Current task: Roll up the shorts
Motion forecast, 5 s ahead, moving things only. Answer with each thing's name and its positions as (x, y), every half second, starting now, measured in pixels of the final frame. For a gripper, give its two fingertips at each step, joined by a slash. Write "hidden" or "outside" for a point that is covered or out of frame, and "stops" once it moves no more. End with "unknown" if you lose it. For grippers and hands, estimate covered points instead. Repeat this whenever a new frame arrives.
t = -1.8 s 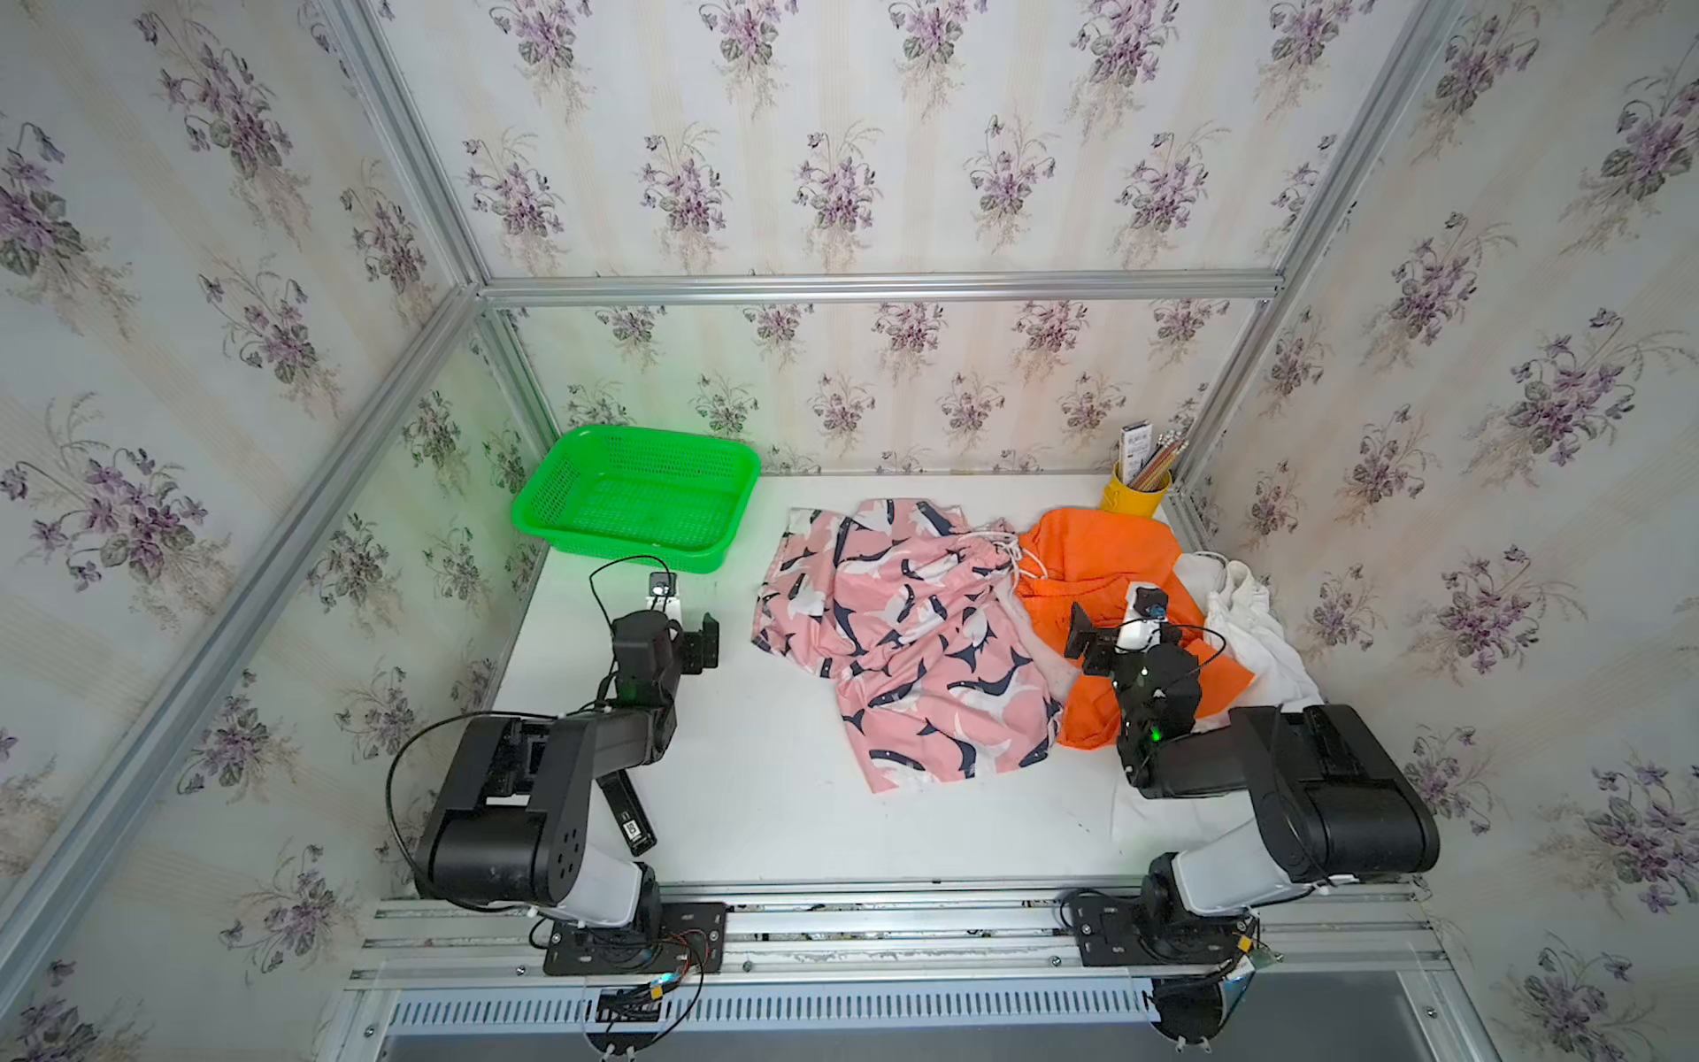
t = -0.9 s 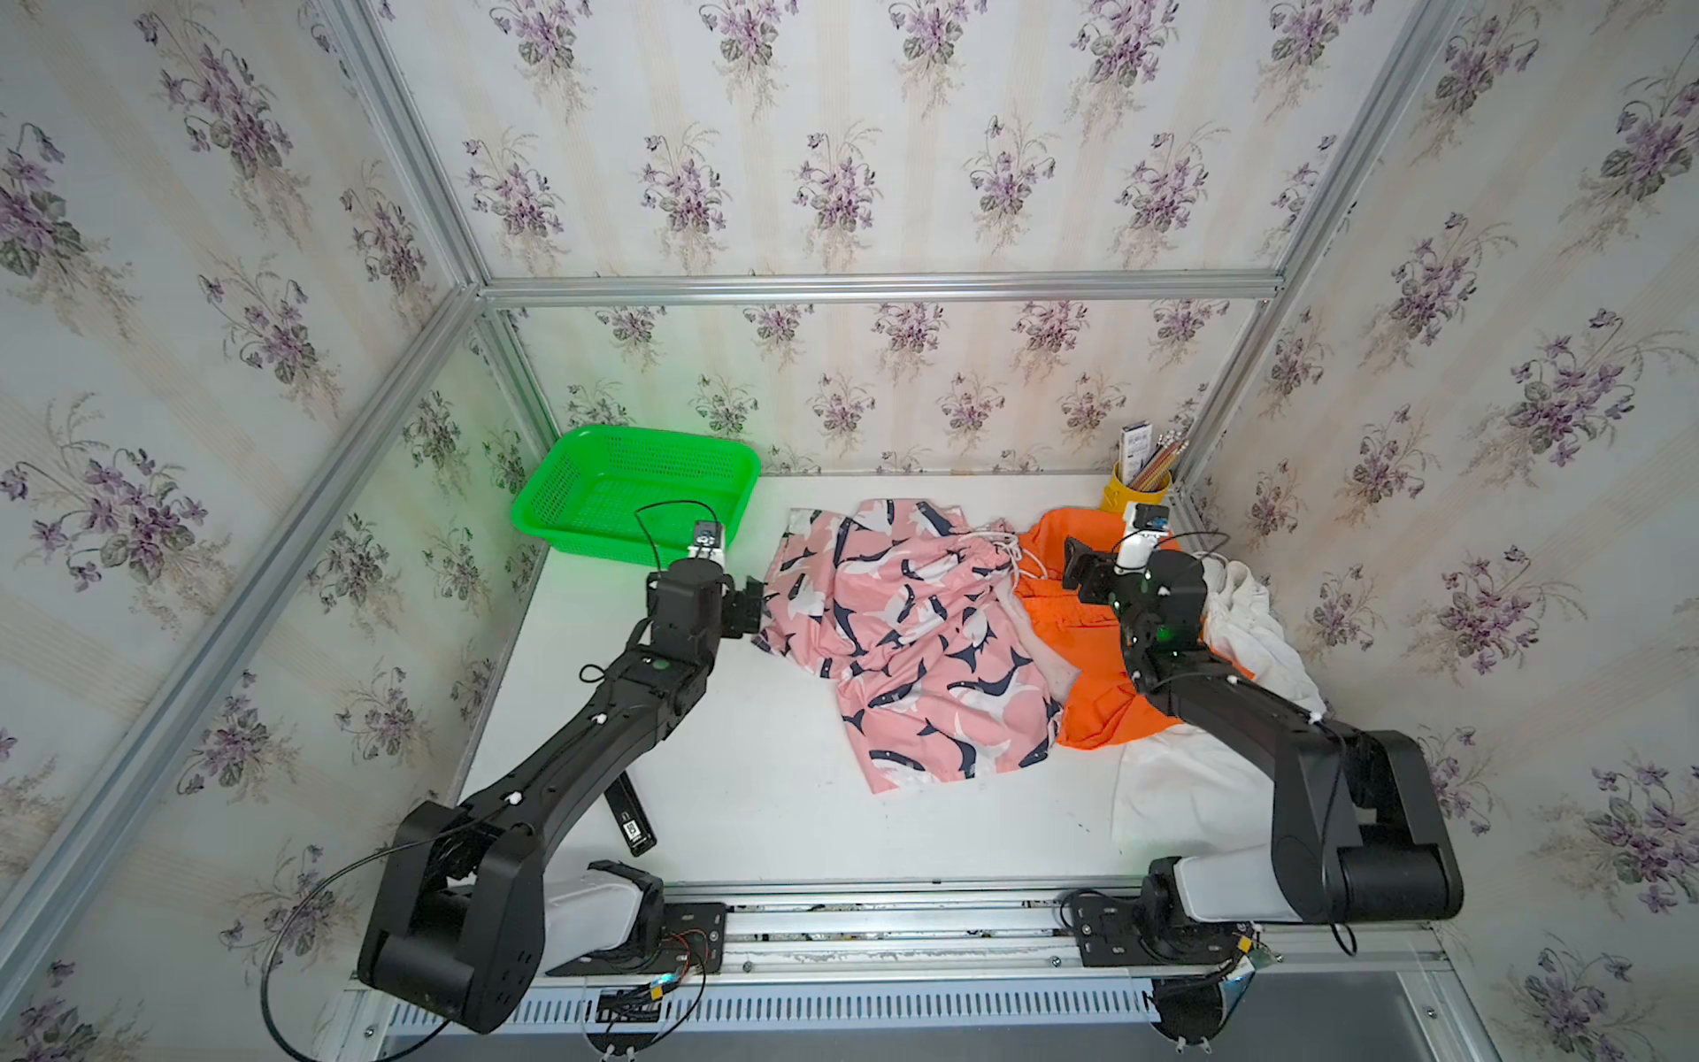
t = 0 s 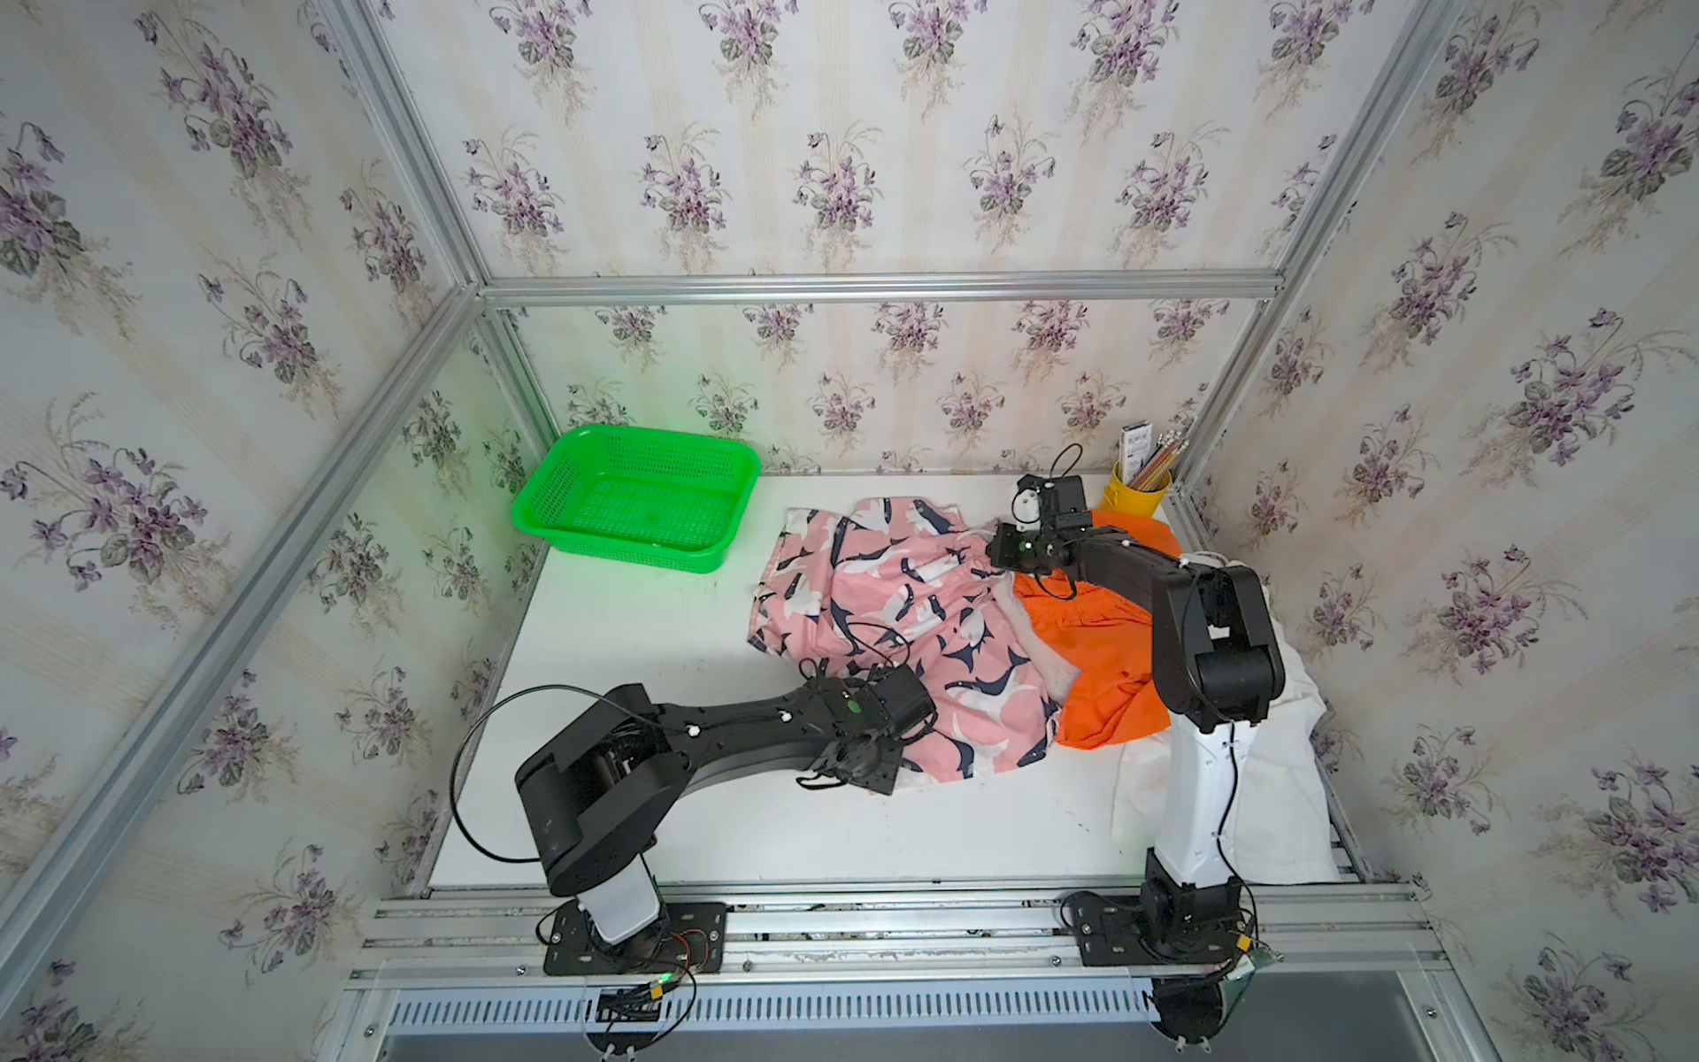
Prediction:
pink shark-print shorts: (905, 632) (873, 630) (847, 626) (850, 613) (852, 614) (854, 615) (855, 617) (853, 616) (851, 558) (853, 514) (833, 449)
robot's left gripper: (849, 761)/(885, 772) (797, 709)/(797, 709) (694, 559)/(695, 559) (697, 591)/(742, 586) (720, 748)/(767, 729) (760, 732)/(760, 731) (722, 732)/(724, 731) (716, 729)/(718, 728) (677, 600)/(679, 600) (526, 404)/(528, 404) (575, 289)/(577, 288)
robot's right gripper: (987, 549)/(990, 550) (999, 541)/(1001, 542) (1001, 548)/(1003, 548) (989, 533)/(1011, 543) (1014, 545)/(1040, 556) (1018, 575)/(1045, 583) (995, 619)/(1023, 627) (989, 658)/(1008, 665) (1003, 544)/(1006, 545) (1068, 401)/(1070, 401) (1038, 354)/(1041, 355)

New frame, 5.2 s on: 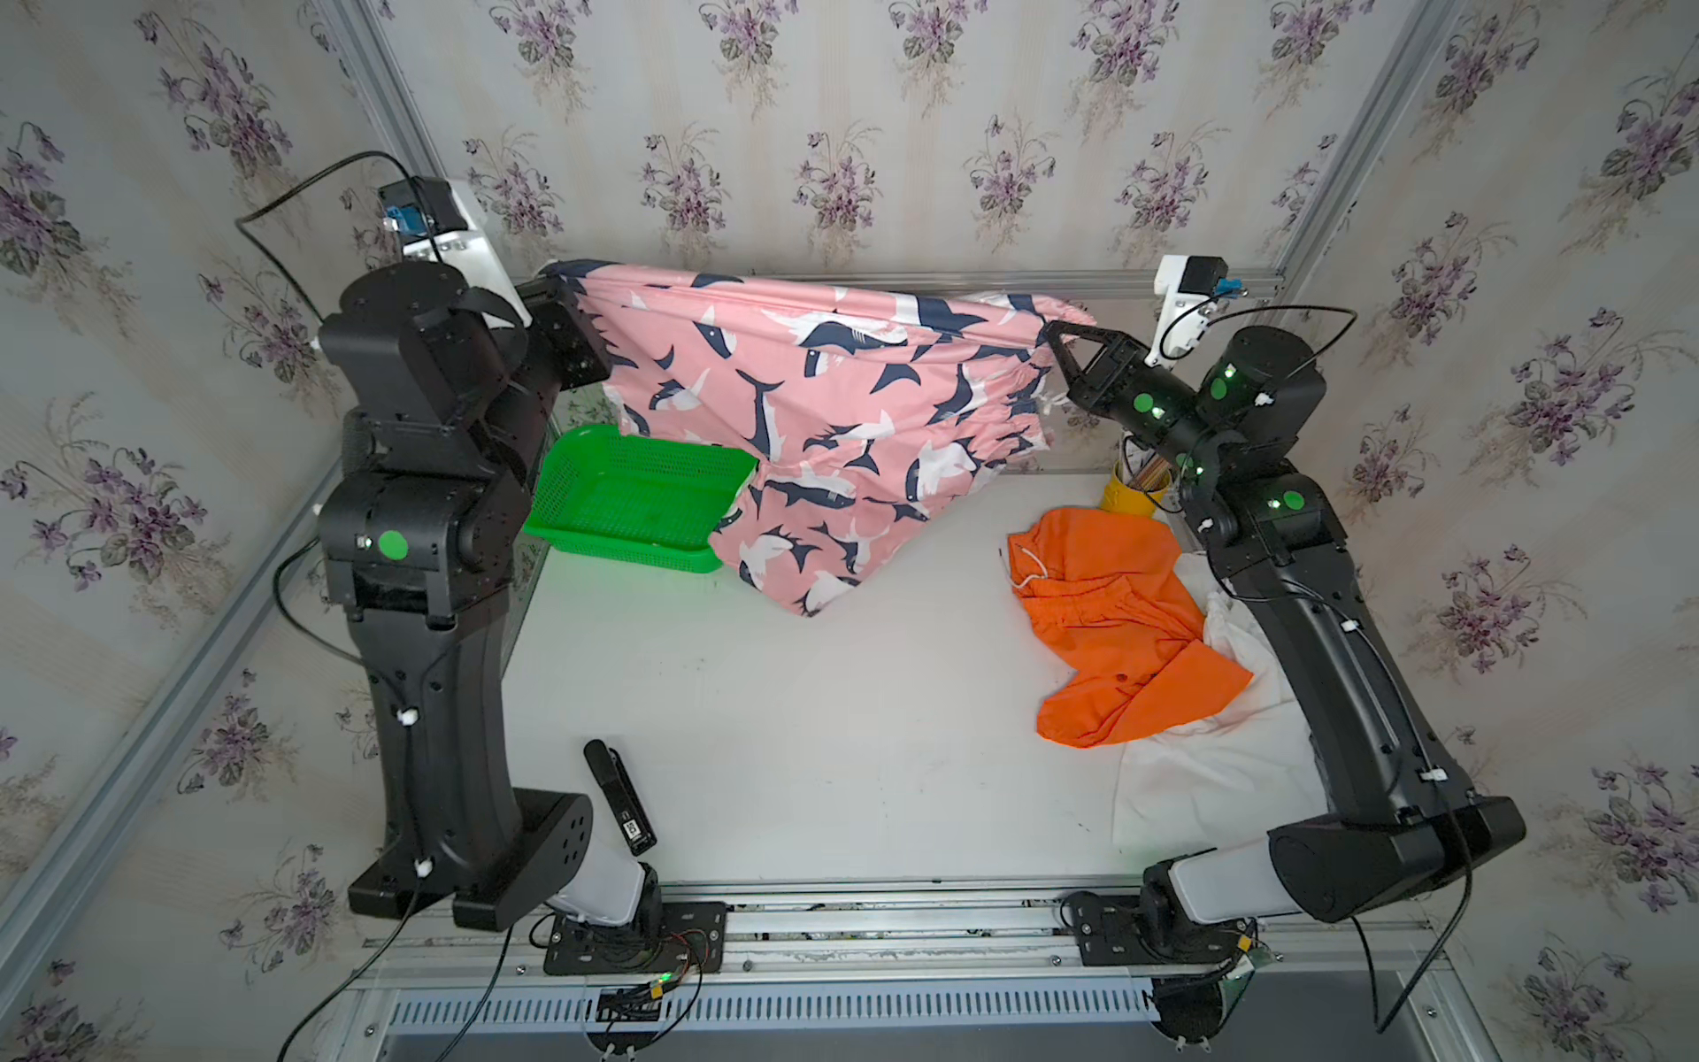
pink shark-print shorts: (818, 409) (812, 589) (831, 704) (847, 692) (862, 680) (867, 675) (870, 676) (871, 677) (850, 724) (842, 738) (846, 738)
robot's left gripper: (546, 281)/(548, 280) (601, 621)/(603, 622) (656, 683)/(658, 683) (723, 602)/(724, 602) (768, 571)/(770, 571) (772, 554)/(776, 554) (772, 566)/(812, 571) (781, 709)/(817, 712) (801, 626)/(833, 626) (816, 577)/(850, 578) (784, 642)/(824, 645)
robot's right gripper: (1056, 328)/(1058, 329) (1029, 617)/(1031, 617) (1022, 711)/(1024, 712) (1035, 688)/(1038, 690) (1047, 684)/(1050, 686) (1044, 682)/(1049, 686) (1018, 621)/(1052, 632) (964, 649)/(978, 649) (928, 750)/(941, 752) (867, 671)/(884, 672) (820, 615)/(832, 616)

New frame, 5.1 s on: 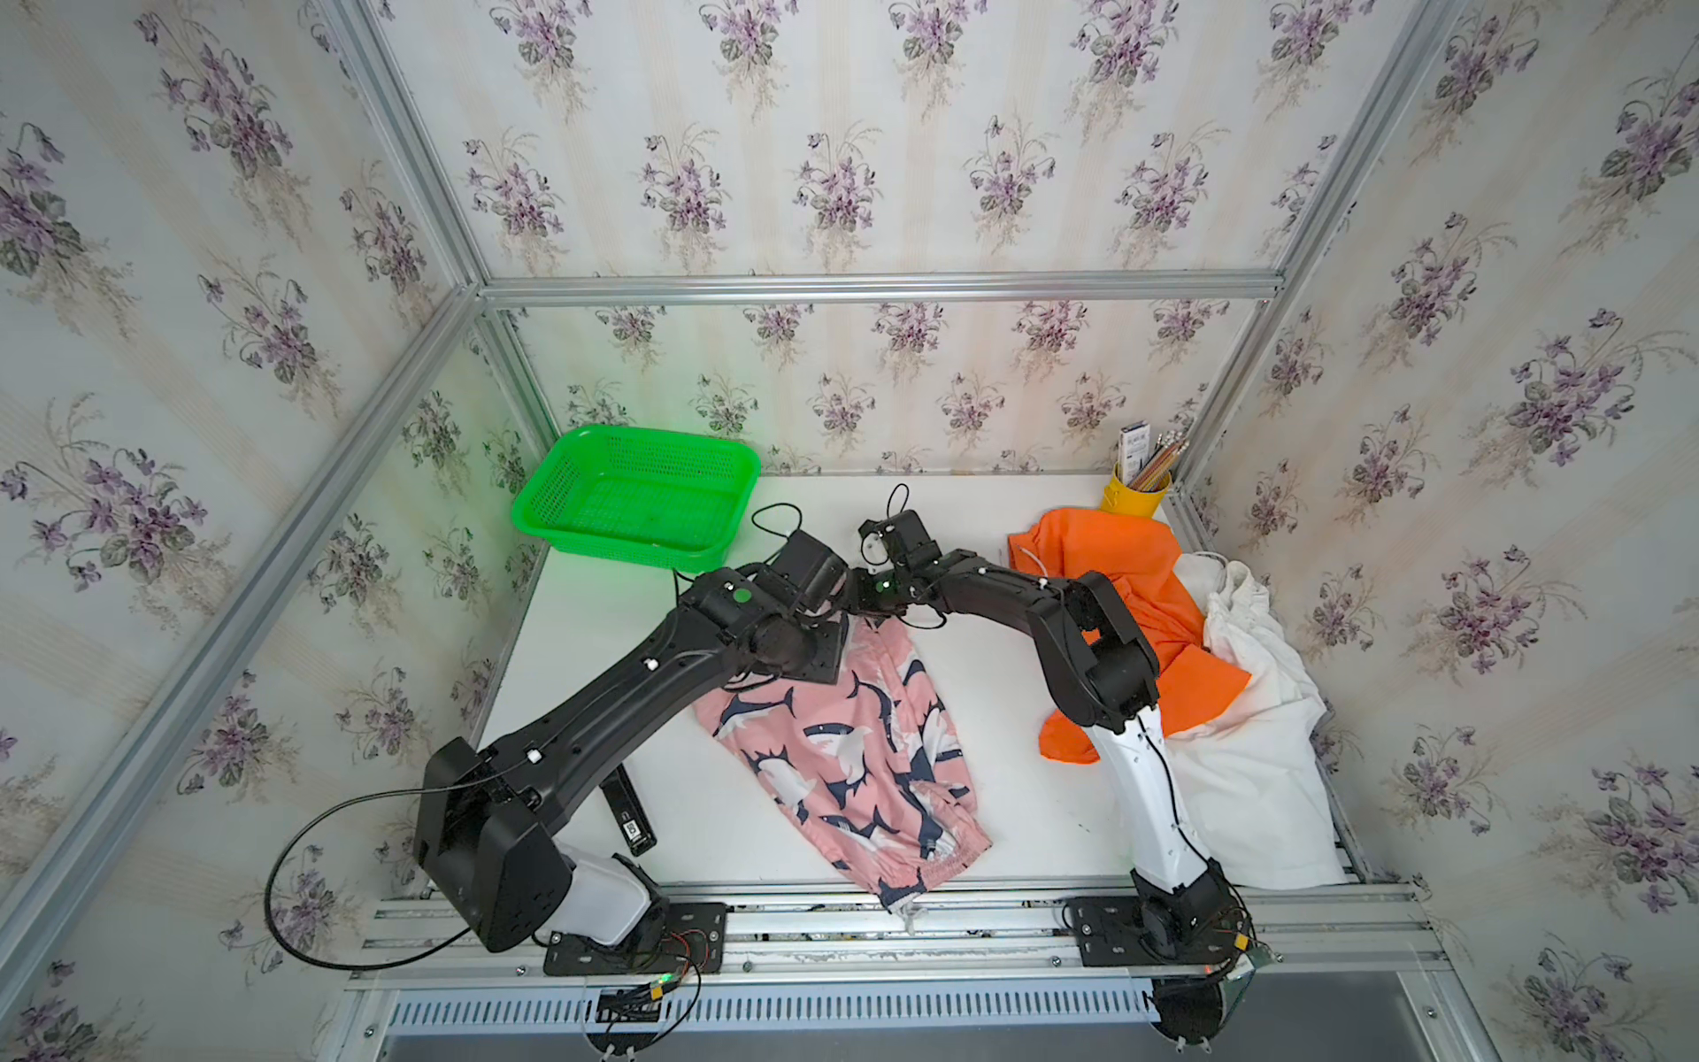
pink shark-print shorts: (847, 738) (887, 682) (887, 682) (887, 682) (887, 682) (891, 681) (911, 688) (921, 688) (917, 687) (890, 655) (863, 624)
robot's left gripper: (794, 656)/(835, 661) (878, 703)/(914, 715) (933, 787)/(977, 813) (923, 811)/(925, 813) (925, 795)/(927, 795) (922, 782)/(925, 783) (971, 828)/(975, 830) (908, 761)/(942, 779) (853, 752)/(890, 763) (822, 727)/(846, 732) (783, 693)/(821, 697)
robot's right gripper: (836, 603)/(848, 605) (933, 576)/(947, 582) (966, 547)/(983, 554) (951, 555)/(970, 562) (943, 560)/(963, 568) (954, 517)/(956, 518) (994, 565)/(995, 566) (1007, 548)/(1034, 555) (944, 749)/(954, 749) (907, 723)/(912, 723) (900, 697)/(913, 696)

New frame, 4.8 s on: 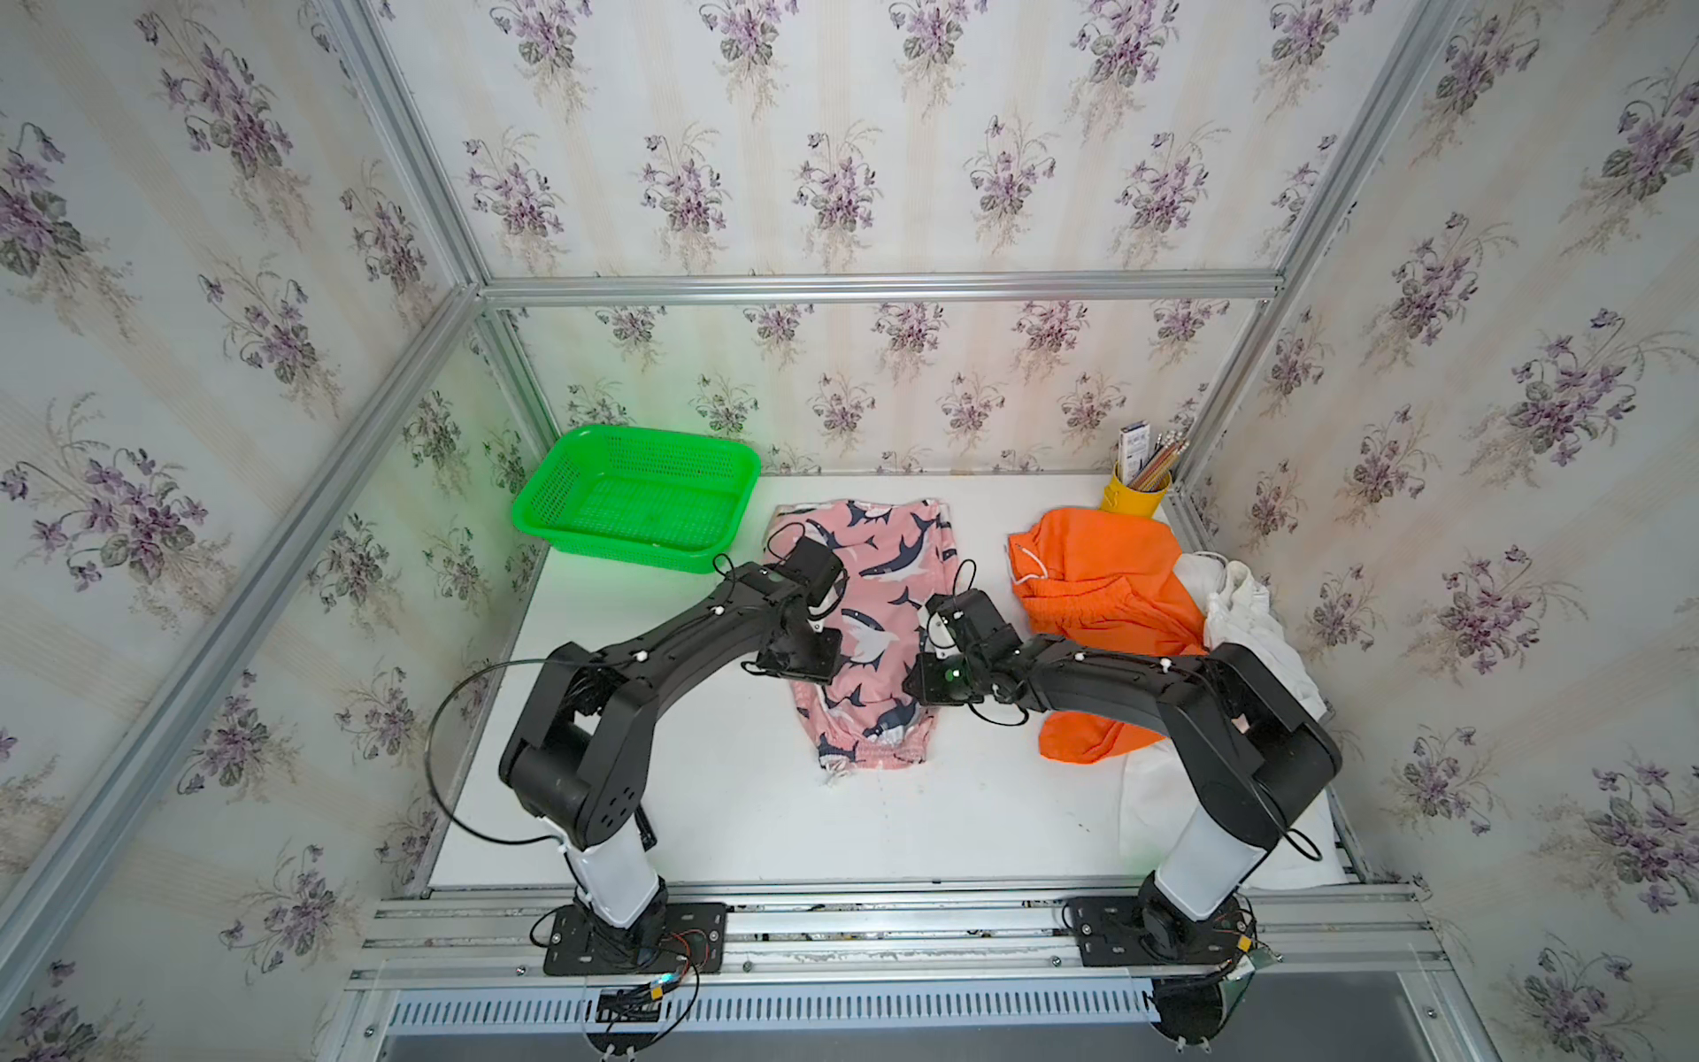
robot's left gripper: (803, 672)/(833, 677) (792, 749)/(835, 747) (824, 759)/(839, 756) (835, 721)/(841, 719) (841, 718)/(847, 716) (839, 728)/(845, 725) (778, 726)/(813, 717) (777, 737)/(823, 736) (810, 721)/(824, 723) (824, 700)/(829, 701) (819, 699)/(826, 698)
robot's right gripper: (902, 687)/(912, 687) (894, 747)/(903, 745) (892, 756)/(903, 753) (880, 764)/(911, 714) (848, 751)/(886, 692) (891, 713)/(910, 691) (853, 756)/(854, 751) (844, 754)/(845, 752) (859, 743)/(869, 736) (863, 729)/(881, 684) (868, 722)/(872, 709)

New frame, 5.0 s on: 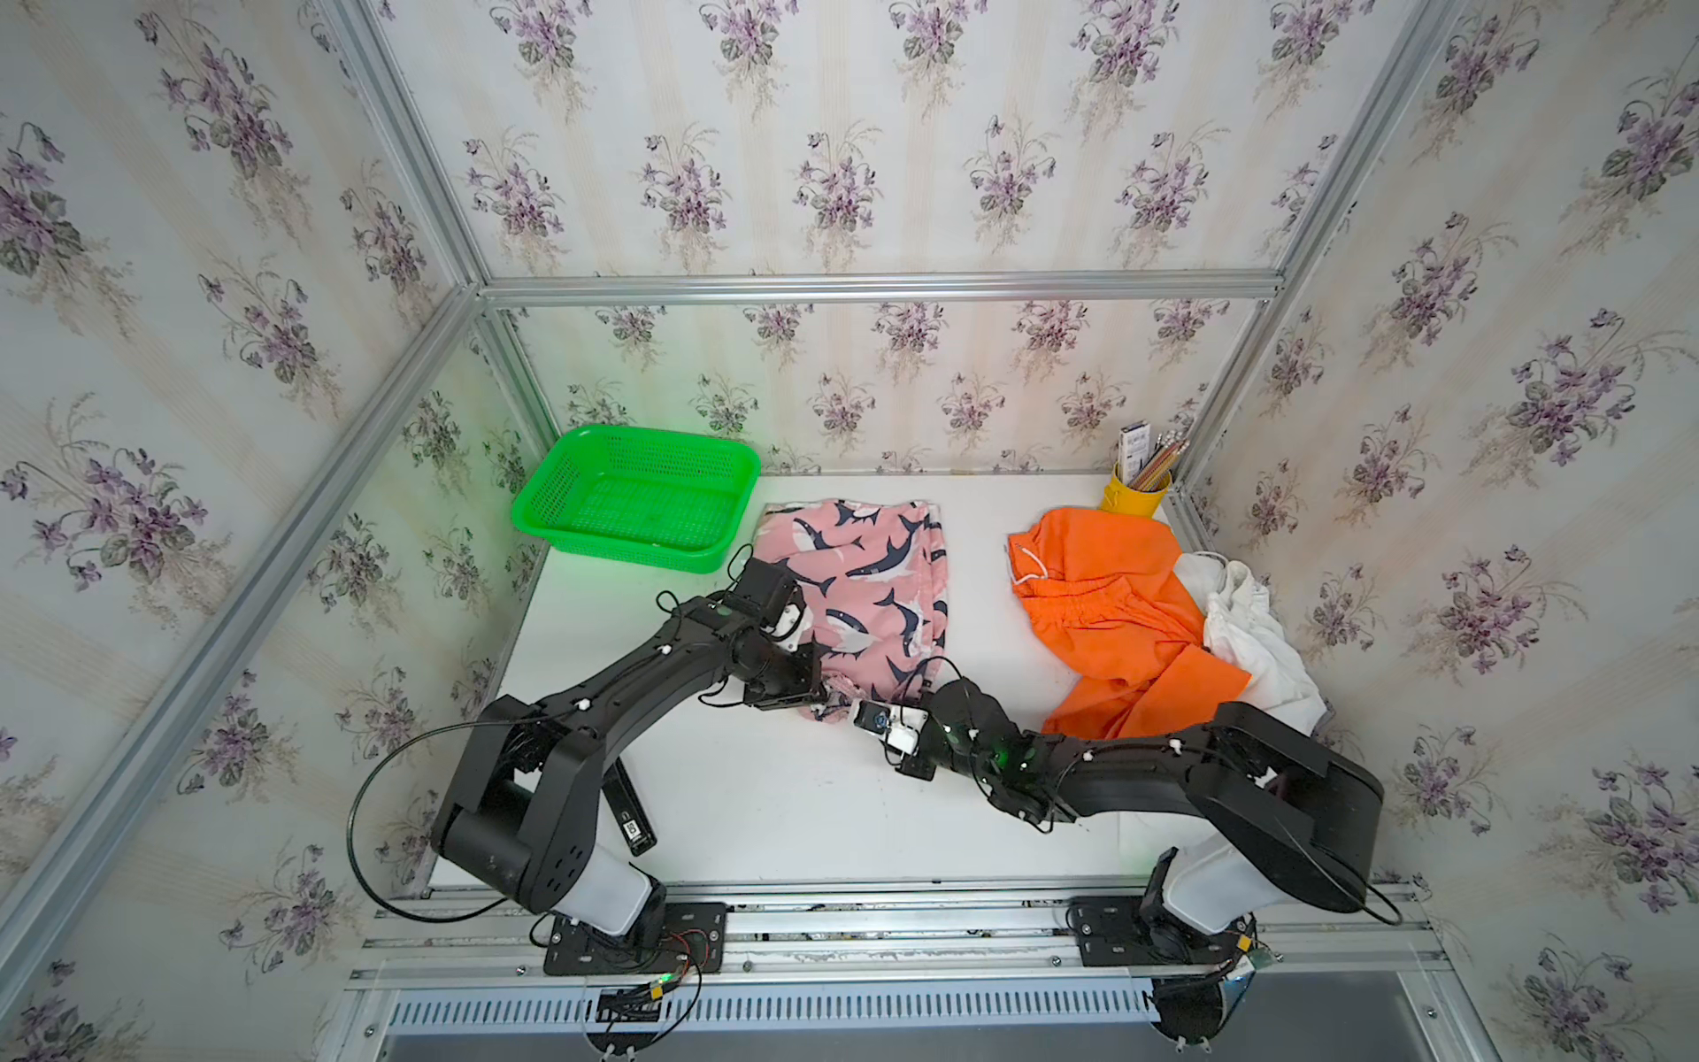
pink shark-print shorts: (855, 600) (848, 622) (844, 639) (848, 639) (857, 631) (863, 629) (865, 658) (874, 658) (881, 650) (883, 652) (895, 668)
robot's left gripper: (819, 699)/(826, 698) (753, 691)/(795, 686) (747, 755)/(795, 737) (789, 726)/(802, 720) (805, 730)/(818, 725) (810, 735)/(824, 729) (758, 710)/(799, 693) (765, 741)/(806, 724) (787, 737)/(802, 731) (785, 735)/(802, 729) (776, 720)/(801, 711)
robot's right gripper: (868, 723)/(872, 709) (834, 759)/(836, 757) (832, 743)/(834, 744) (843, 735)/(861, 734) (840, 791)/(857, 718) (850, 762)/(852, 740) (839, 778)/(841, 775) (839, 765)/(841, 766) (858, 719)/(886, 703) (842, 784)/(859, 731) (836, 787)/(837, 785)

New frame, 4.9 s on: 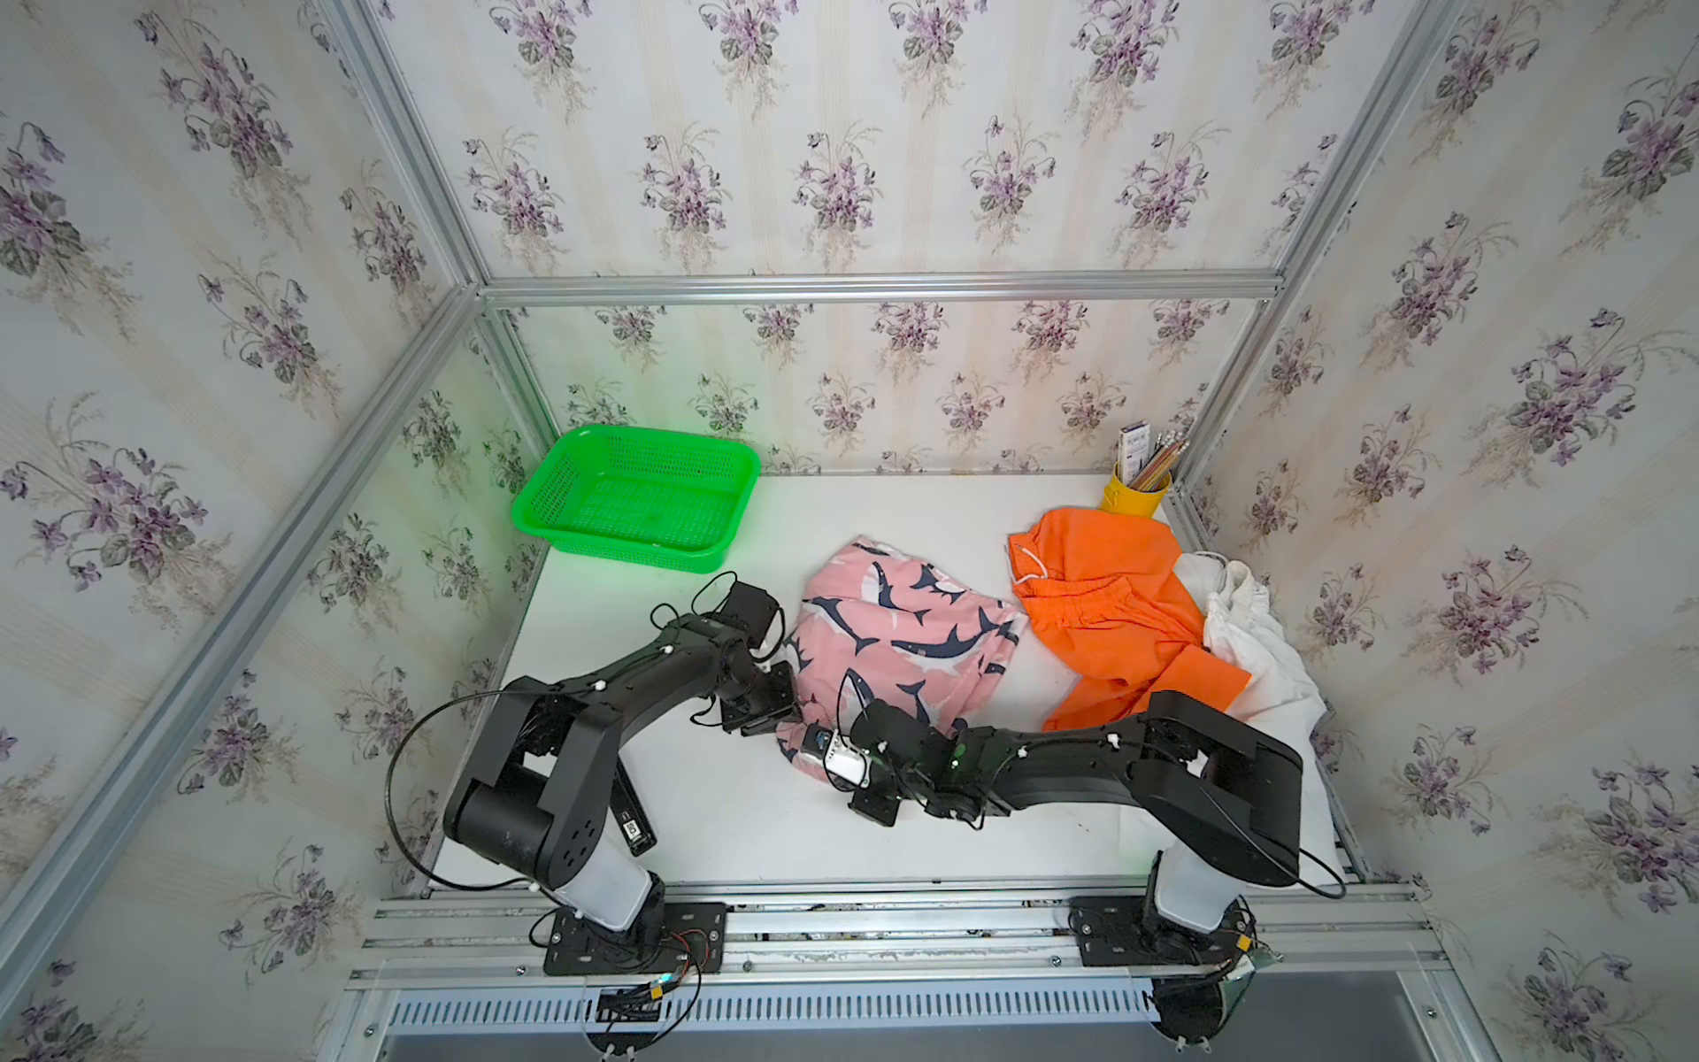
pink shark-print shorts: (895, 664) (895, 693) (926, 682) (936, 672) (942, 663) (928, 680) (923, 701) (929, 699) (917, 702) (897, 712) (881, 720)
robot's left gripper: (779, 726)/(801, 718) (749, 704)/(789, 691) (784, 727)/(829, 710) (818, 706)/(829, 701) (817, 709)/(832, 703) (785, 697)/(820, 680) (768, 724)/(817, 702) (818, 729)/(838, 719) (820, 723)/(839, 714) (796, 726)/(820, 713) (730, 711)/(778, 691)
robot's right gripper: (839, 782)/(839, 779) (837, 788)/(839, 787) (868, 773)/(869, 775) (860, 730)/(890, 715) (861, 783)/(884, 734) (848, 764)/(852, 757) (853, 767)/(857, 766) (865, 766)/(870, 767) (846, 772)/(880, 731) (859, 789)/(861, 785) (843, 783)/(846, 781)

